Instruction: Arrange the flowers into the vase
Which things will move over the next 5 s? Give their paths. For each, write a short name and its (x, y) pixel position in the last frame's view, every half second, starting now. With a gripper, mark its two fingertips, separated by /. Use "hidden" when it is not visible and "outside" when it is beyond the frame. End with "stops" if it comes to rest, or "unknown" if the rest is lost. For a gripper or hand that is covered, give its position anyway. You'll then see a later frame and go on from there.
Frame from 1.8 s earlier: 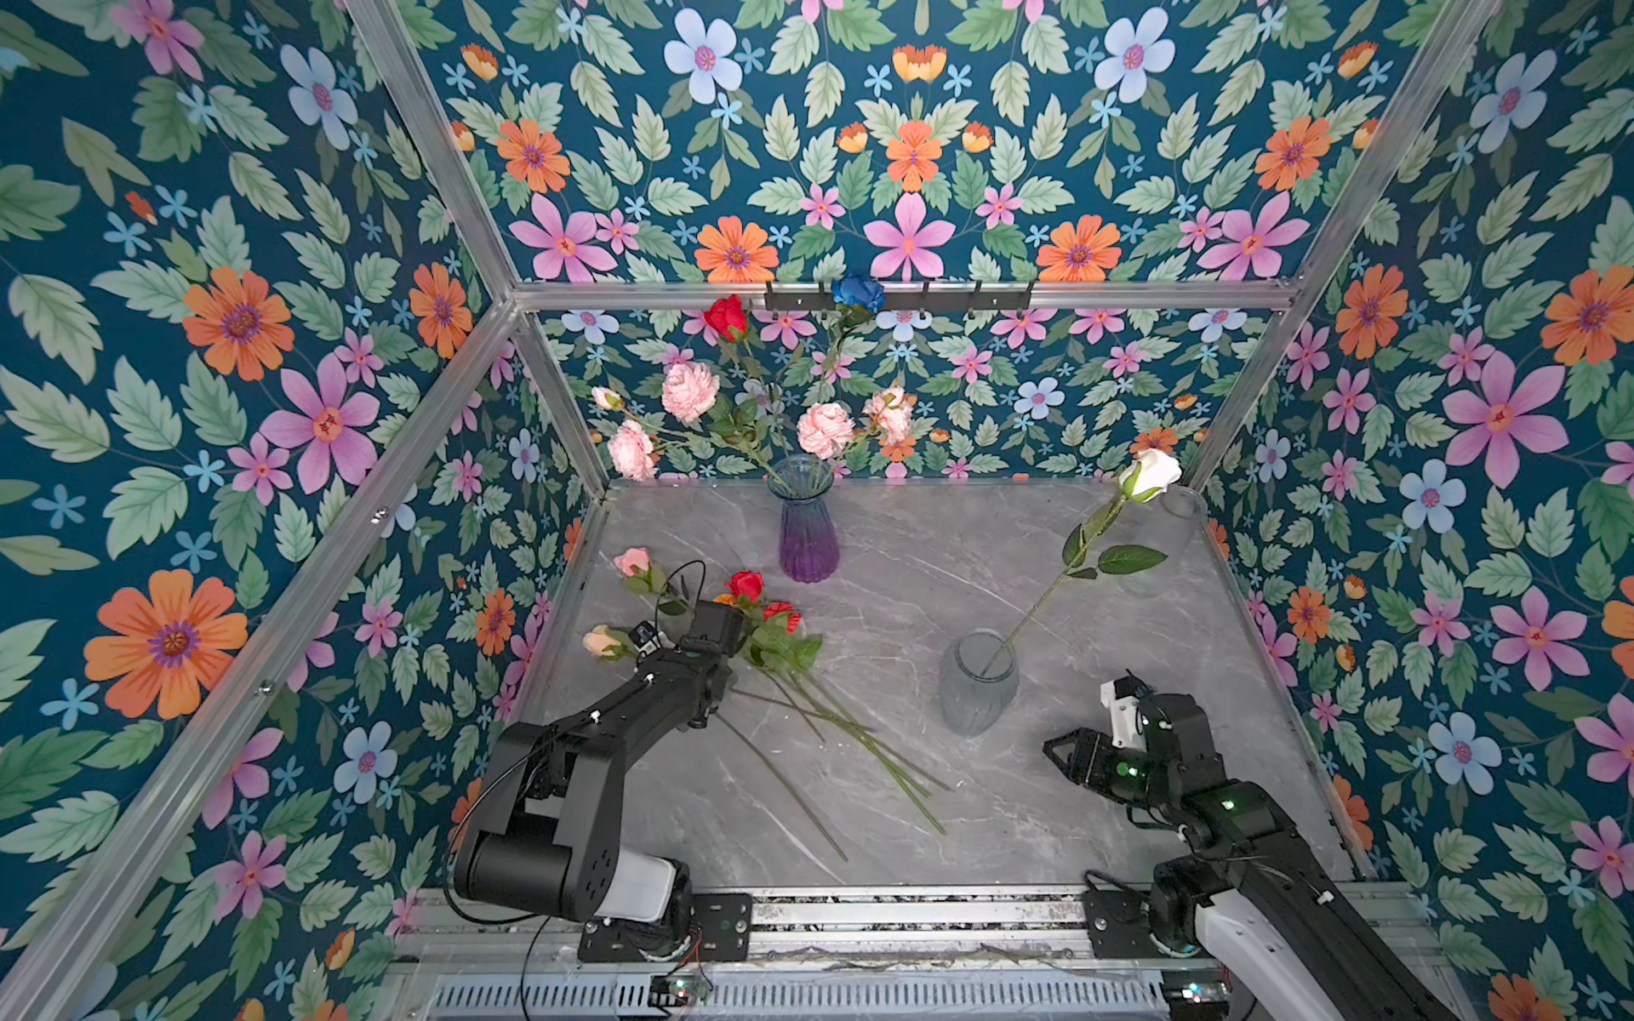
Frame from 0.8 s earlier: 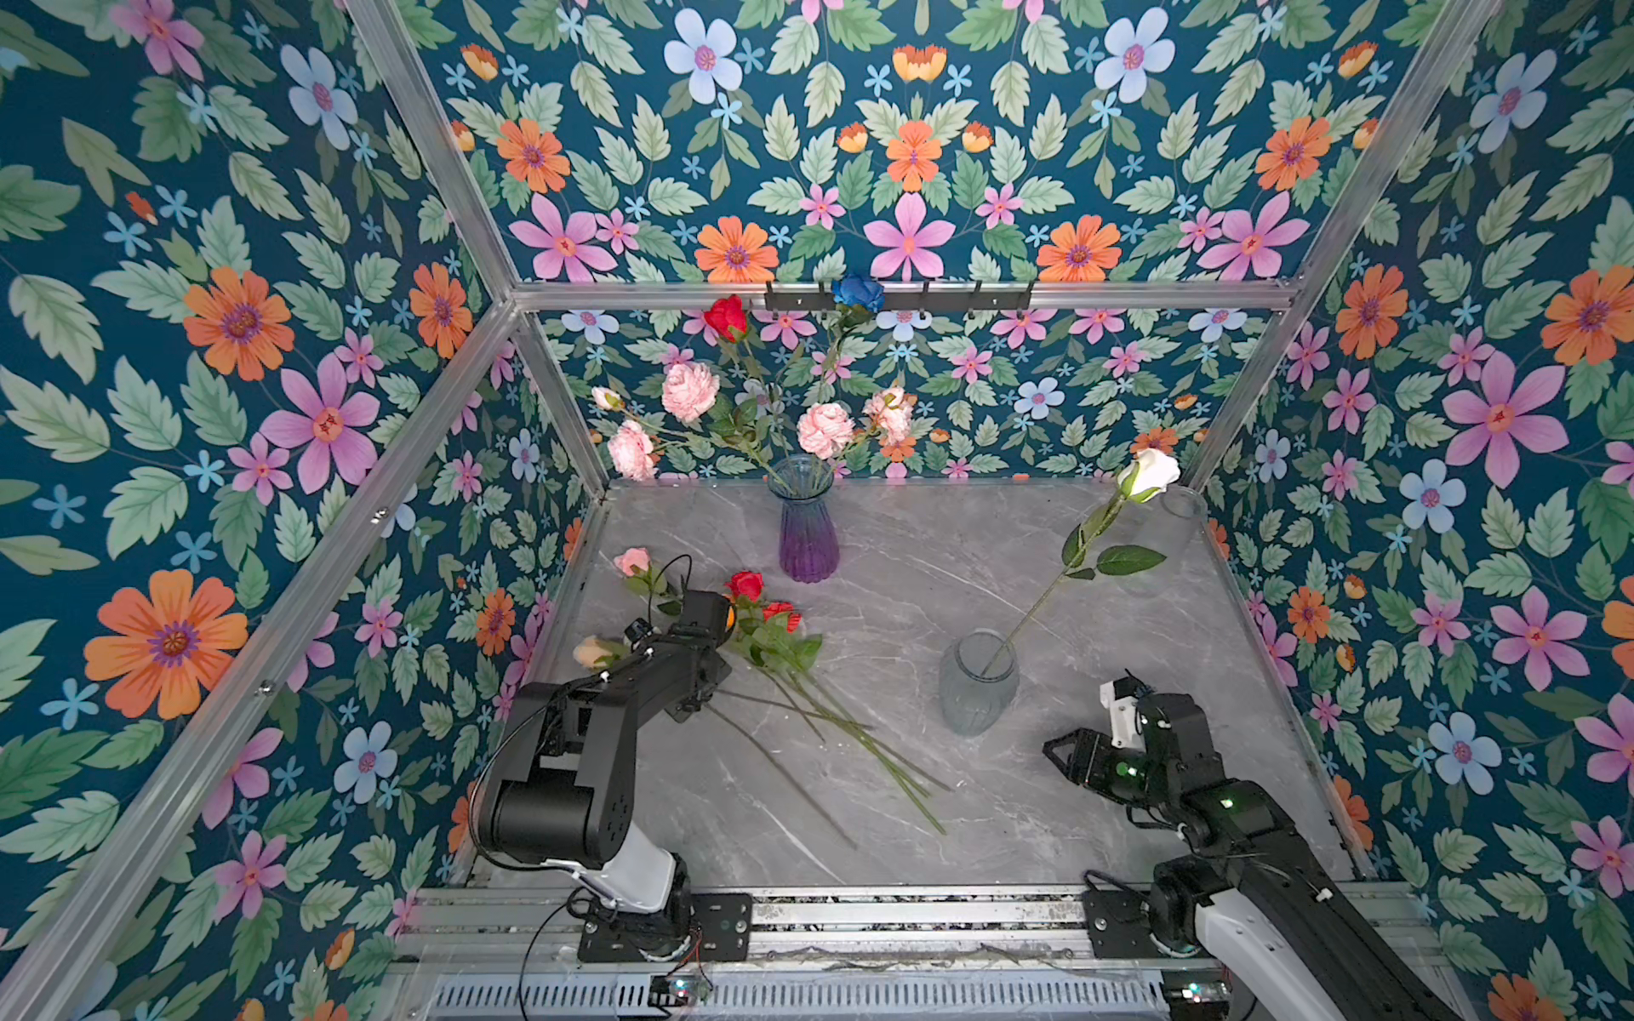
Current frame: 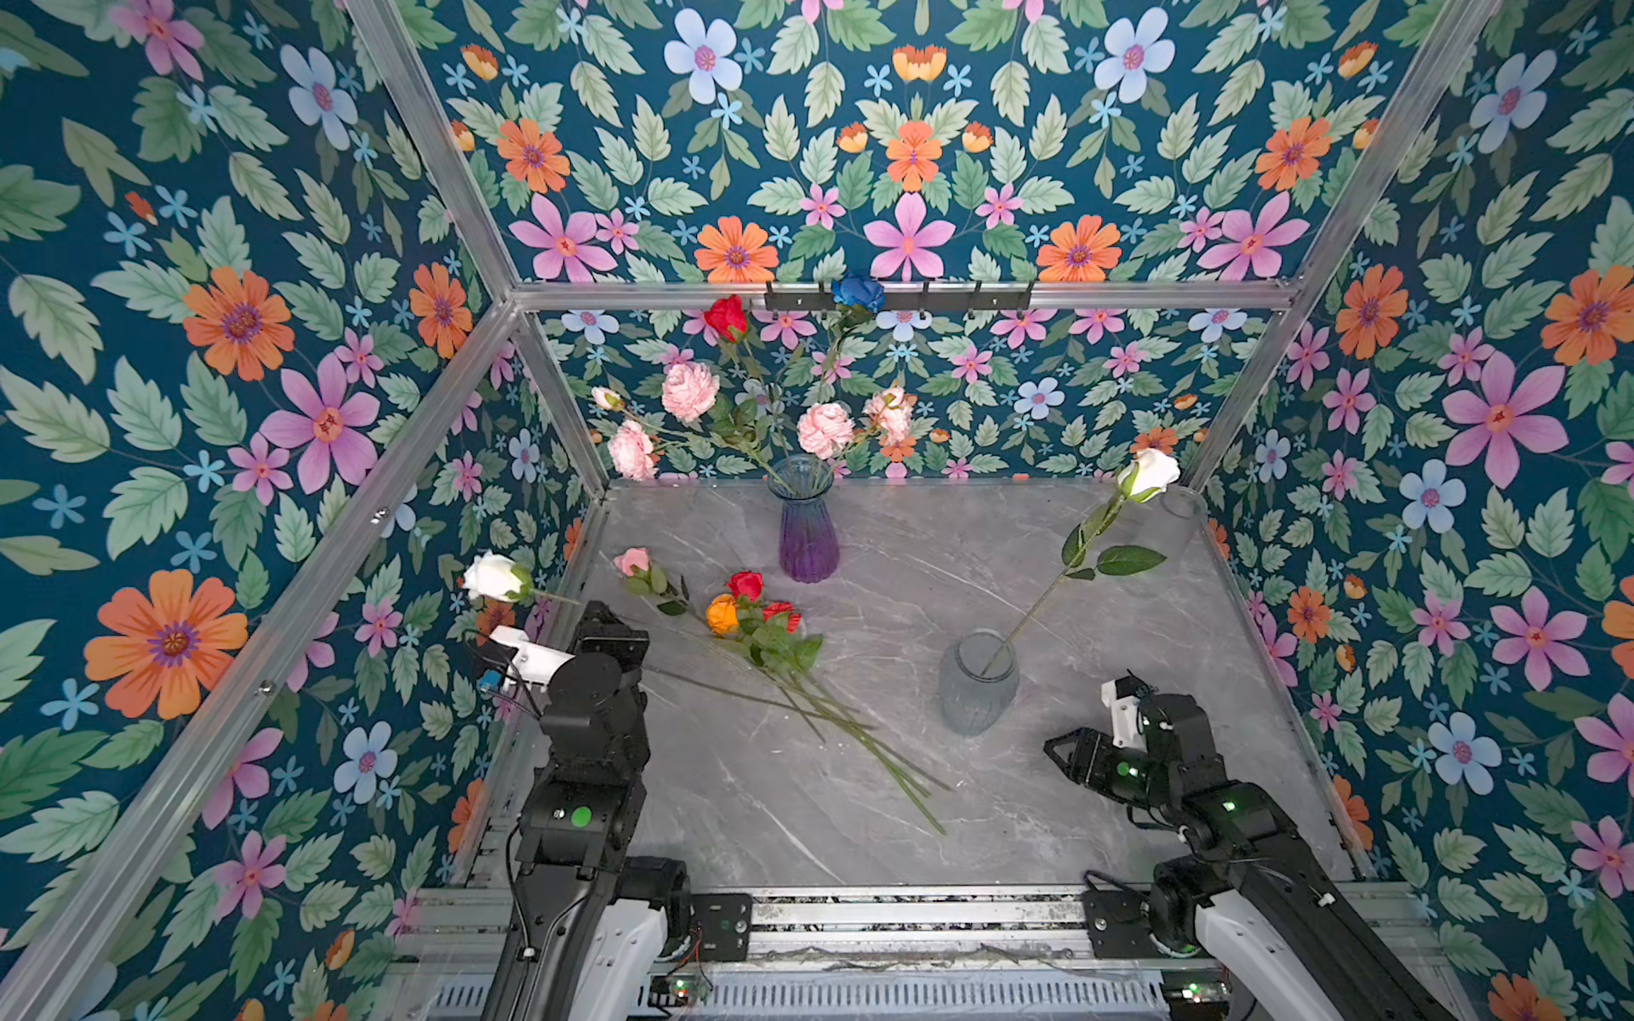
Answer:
white rose with bare stem: (608, 613) (758, 475) (898, 435) (932, 437) (937, 433) (942, 429) (968, 509) (980, 554) (972, 549) (965, 544) (960, 541)
robot's left gripper: (602, 605)/(602, 603) (756, 442)/(757, 442) (913, 426)/(914, 426) (947, 408)/(948, 410) (951, 408)/(952, 410) (953, 410)/(954, 411) (968, 466)/(970, 467) (966, 460)/(1018, 489) (875, 534)/(939, 558) (734, 645)/(773, 630) (661, 690)/(682, 661)

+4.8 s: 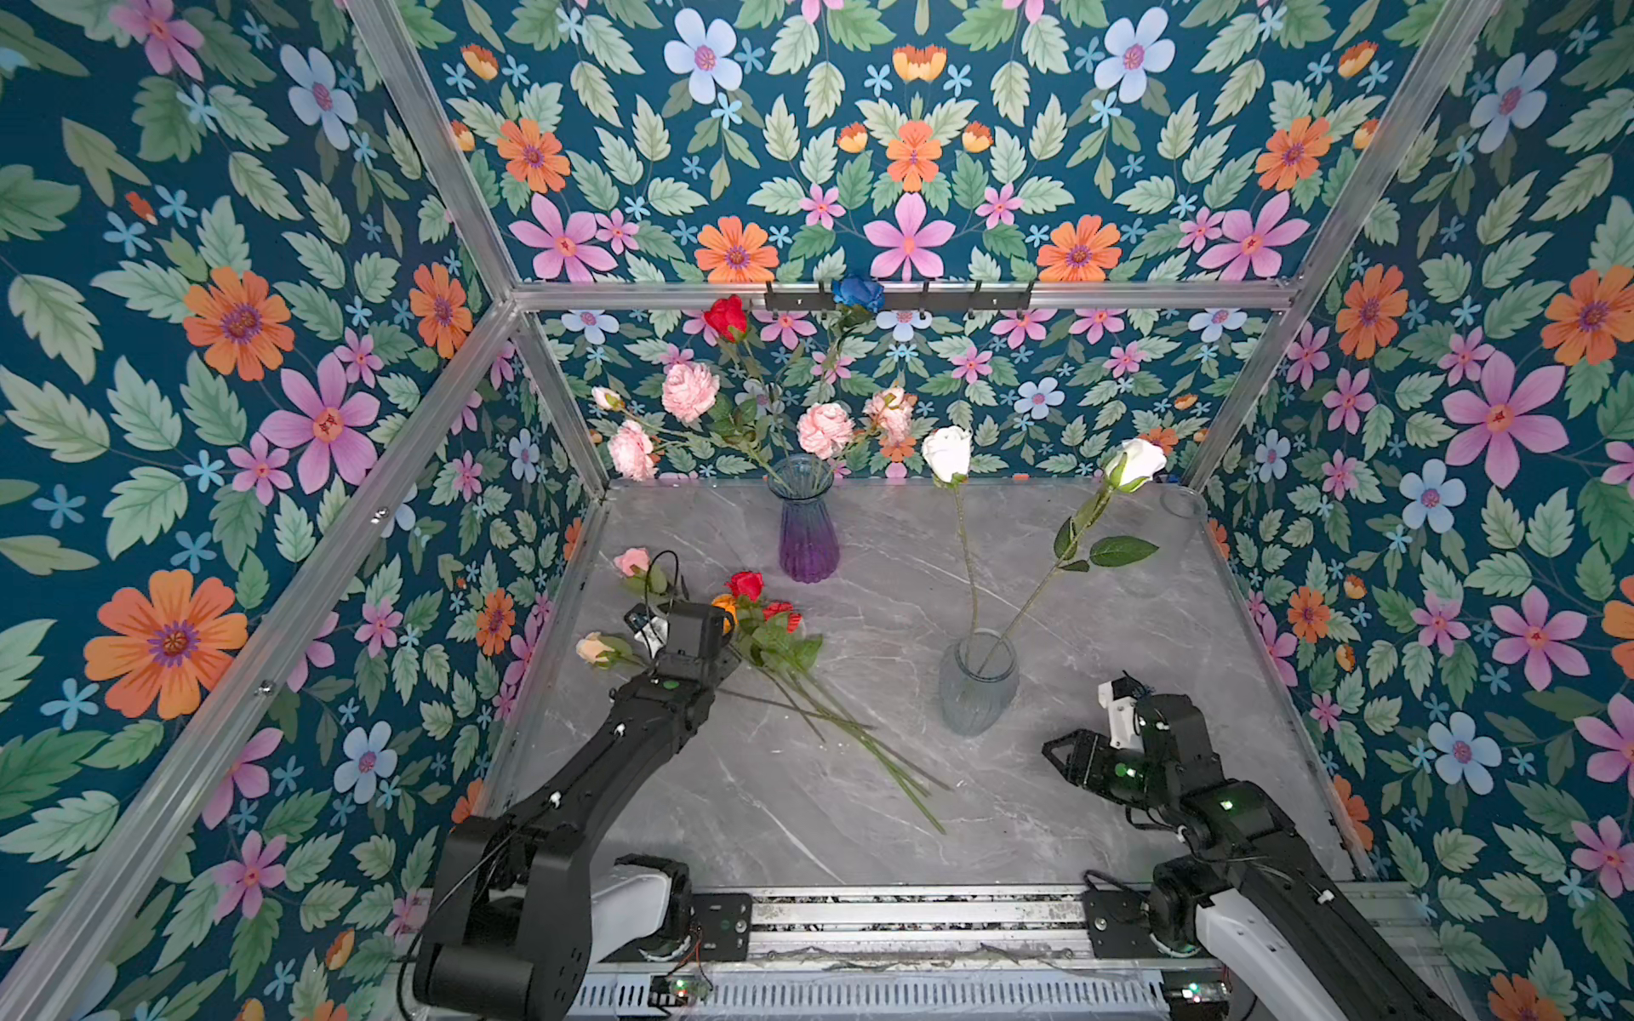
cream rose: (697, 682) (697, 682) (697, 682) (697, 682) (697, 682) (689, 684) (689, 684) (689, 684) (689, 685) (688, 690) (671, 650)
robot's left gripper: (684, 674)/(716, 644) (661, 704)/(674, 682) (669, 685)/(682, 662) (669, 675)/(681, 652) (669, 678)/(674, 668) (642, 665)/(643, 662) (644, 678)/(656, 640) (666, 701)/(678, 673) (668, 697)/(677, 677) (670, 693)/(671, 691) (661, 645)/(662, 643)

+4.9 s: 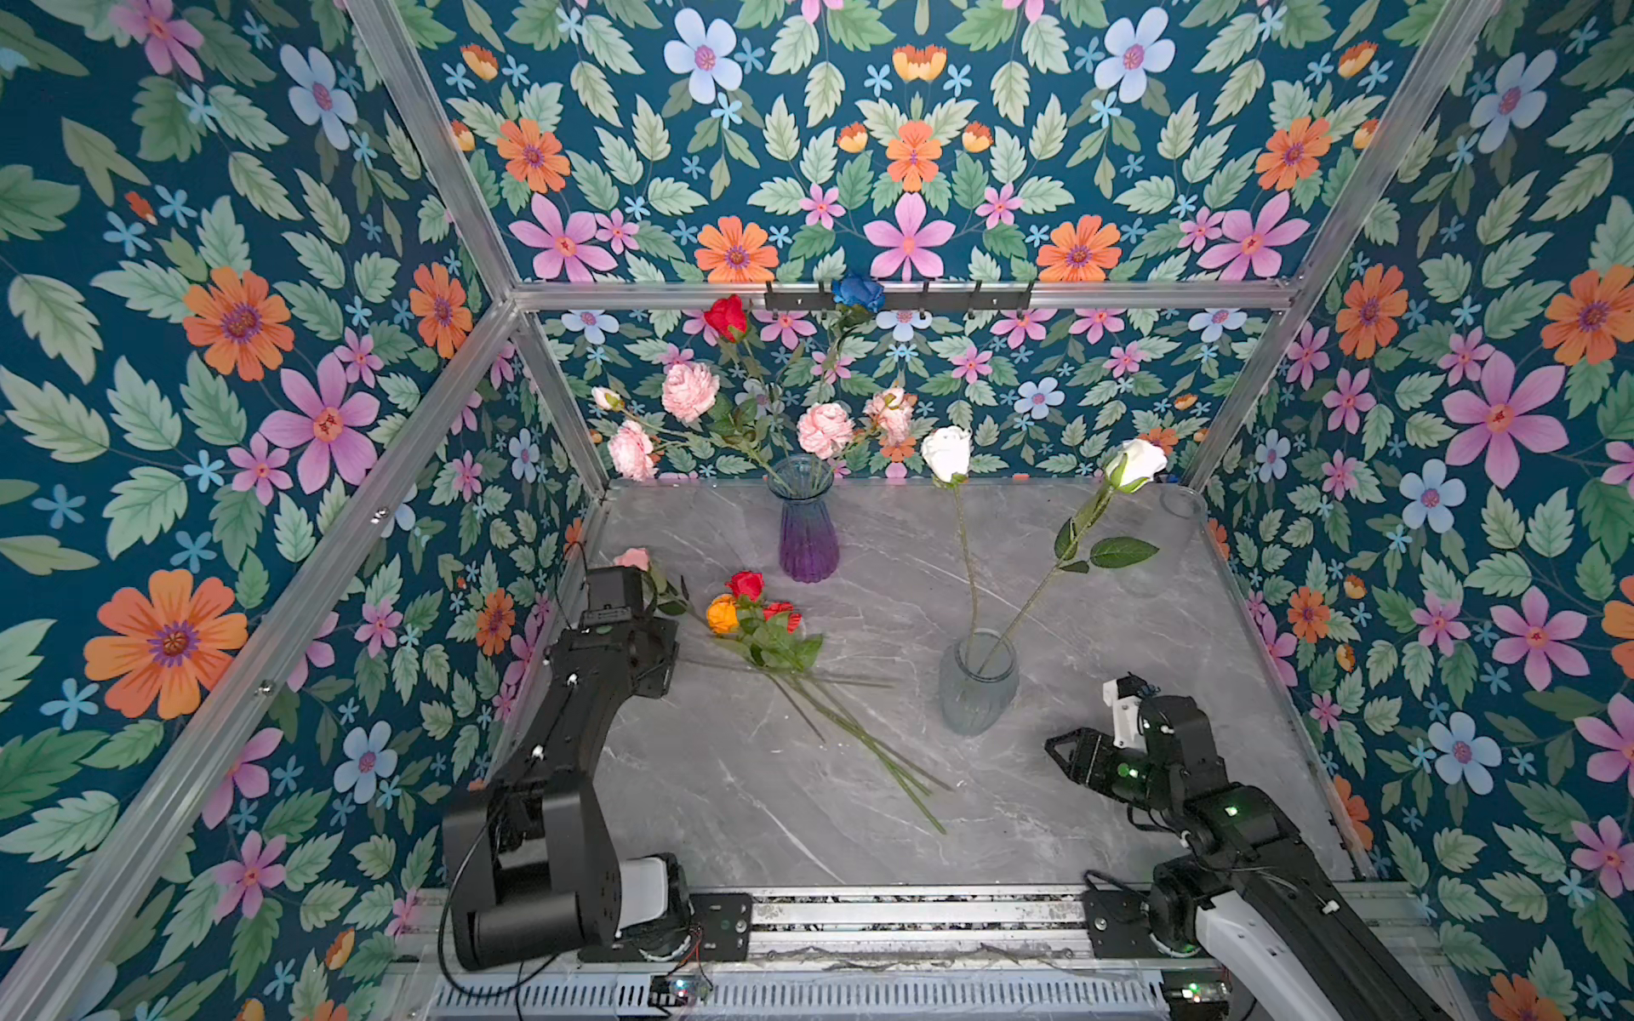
cream rose: (682, 659) (622, 591) (684, 506) (854, 438) (916, 434) (930, 474) (923, 497) (909, 497) (897, 499) (892, 506) (904, 528)
robot's left gripper: (668, 658)/(669, 656) (599, 595)/(600, 593) (696, 475)/(697, 473) (903, 464)/(905, 465) (938, 440)/(940, 442) (946, 480)/(948, 481) (939, 504)/(941, 505) (898, 475)/(900, 476) (874, 488)/(877, 489) (913, 514)/(915, 515) (932, 547)/(951, 554)

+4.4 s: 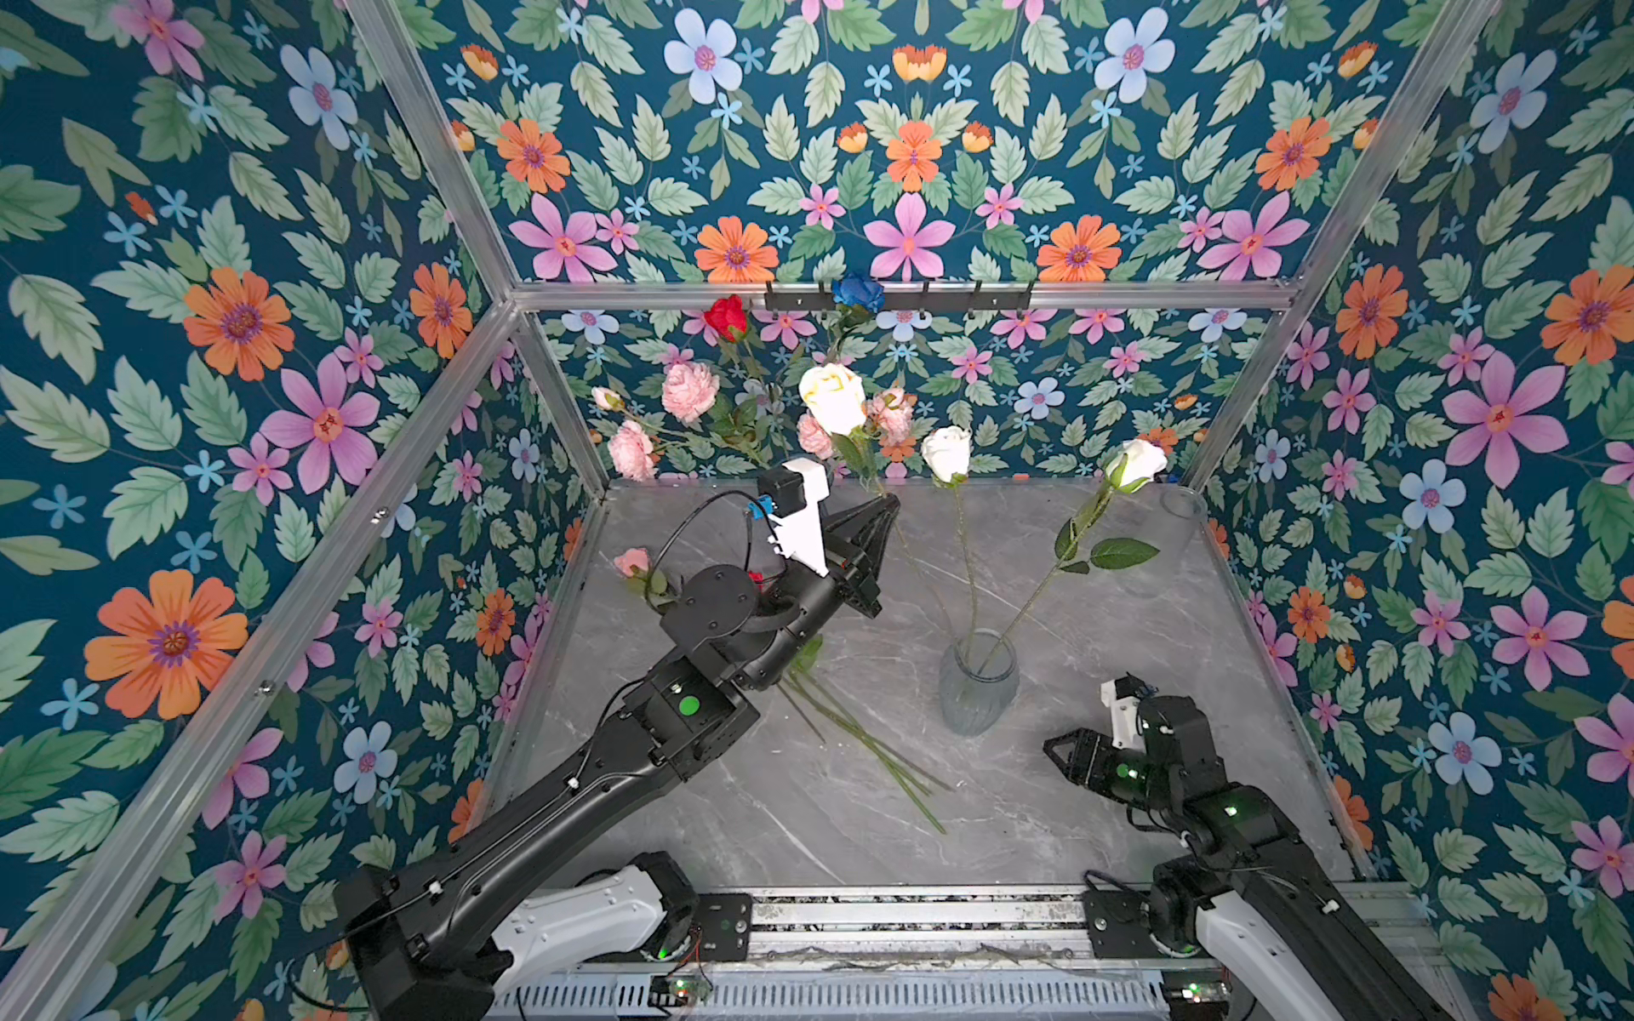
cream rose: (888, 500) (900, 522) (912, 545) (924, 567) stops
yellow rose: (802, 684) (802, 684) (802, 684) (802, 684) (802, 684) (802, 684) (802, 684) (802, 687) (774, 620) (717, 564) (725, 536)
red rose: (807, 671) (807, 671) (807, 671) (807, 671) (807, 671) (807, 671) (807, 671) (804, 671) (761, 605) (702, 636) (694, 659)
robot's left gripper: (897, 501)/(899, 502) (936, 547)/(937, 547) (863, 516)/(920, 531) (751, 556)/(796, 550) (738, 634)/(765, 622) (813, 670)/(830, 659) (816, 681)/(831, 669) (822, 688)/(826, 684) (801, 625)/(802, 624) (759, 595)/(760, 594) (777, 570)/(777, 569)

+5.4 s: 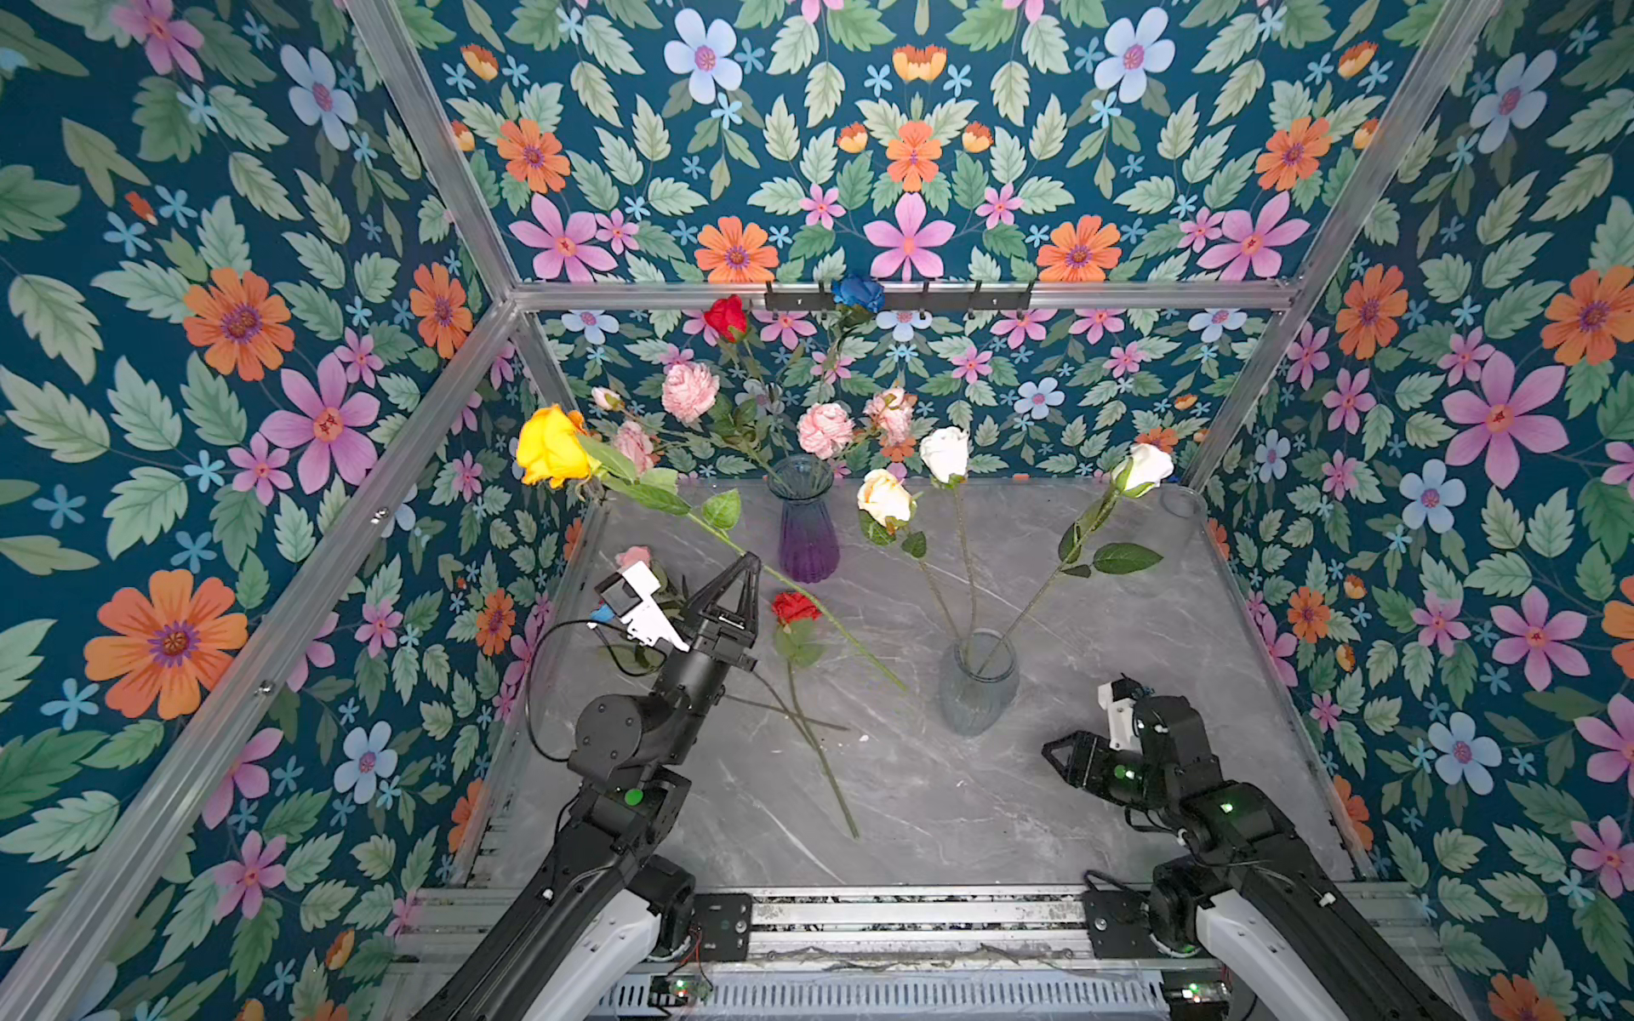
white rose with dark leaves: (1085, 551) (1085, 551) (1085, 551) (1086, 553) (1088, 554) (1086, 555) (1085, 556) (1085, 556) (1085, 556) (1061, 534) (1039, 521)
yellow rose: (679, 510) (858, 449) (963, 432) (993, 461) (1017, 493) (1022, 506) (1026, 517) (1026, 518) (1024, 518) (1020, 515) (1011, 513)
robot's left gripper: (756, 556)/(757, 557) (930, 533)/(931, 535) (1000, 528)/(1001, 530) (1012, 549)/(1012, 551) (1015, 567)/(1016, 569) (992, 546)/(1019, 583) (925, 533)/(948, 599) (819, 570)/(858, 603) (790, 575)/(832, 599) (772, 588)/(815, 617) (771, 603)/(813, 633)
robot's right gripper: (1044, 751)/(1068, 761) (1044, 751)/(1067, 761) (1044, 749)/(1067, 759) (1044, 748)/(1067, 759) (1044, 748)/(1067, 759) (1045, 748)/(1068, 758) (1042, 748)/(1069, 759) (1050, 713)/(1076, 724) (1034, 665)/(1059, 677) (1005, 647)/(1042, 654) (1008, 657)/(1038, 662)

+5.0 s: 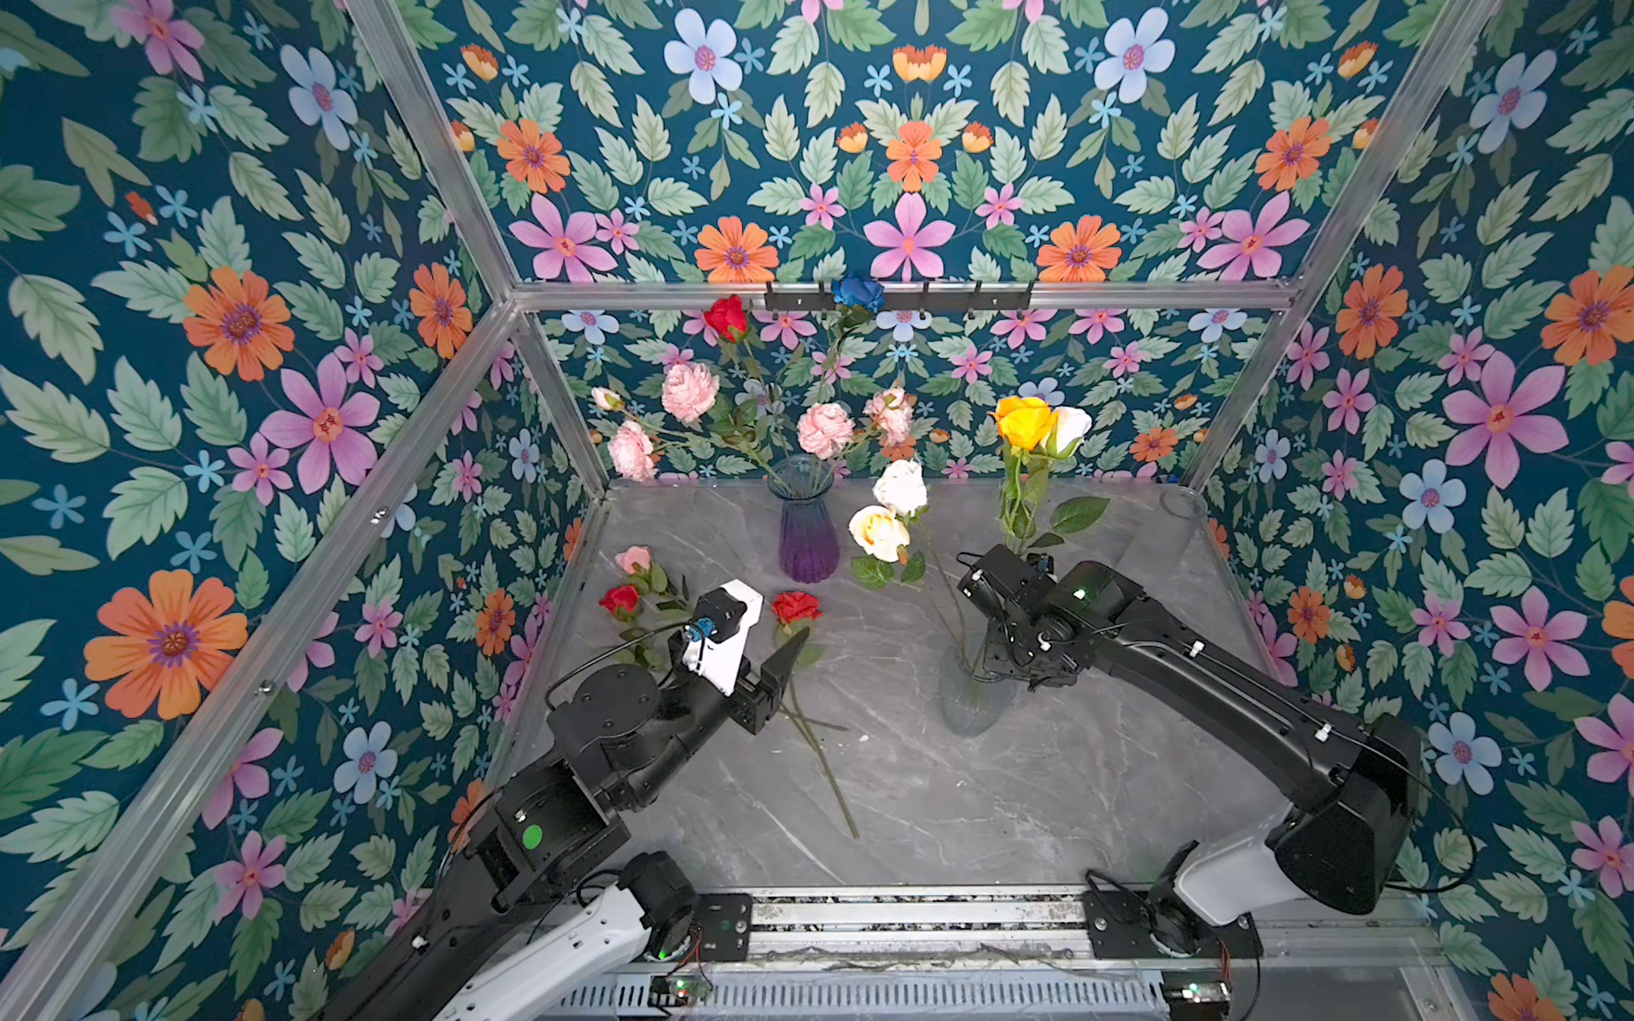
white rose with bare stem: (934, 562) (965, 507) (996, 452) (1014, 423) (1010, 434) (1002, 435) stops
white rose with dark leaves: (1039, 521) (1051, 475) (1064, 429) (1067, 403) (1057, 410) stops
cream rose: (914, 592) (958, 561) (1002, 529) (1028, 512) (1021, 521) (1008, 504) (1000, 489) stops
yellow rose: (1011, 513) (1029, 463) (1047, 414) (1053, 390) (1042, 402) stops
grey glass vase: (978, 684) (989, 630) (1001, 575) (1012, 545) stops
robot's right gripper: (1008, 657)/(1038, 662) (1027, 663)/(1028, 663) (1069, 564)/(1074, 565) (1066, 530)/(1070, 531) (1064, 535)/(1068, 536) (1049, 526)/(1068, 526) (1048, 513)/(1076, 515) (1069, 496)/(1098, 500) (1198, 551)/(1223, 568) (1197, 503)/(1217, 520) (1197, 530)/(1209, 539)

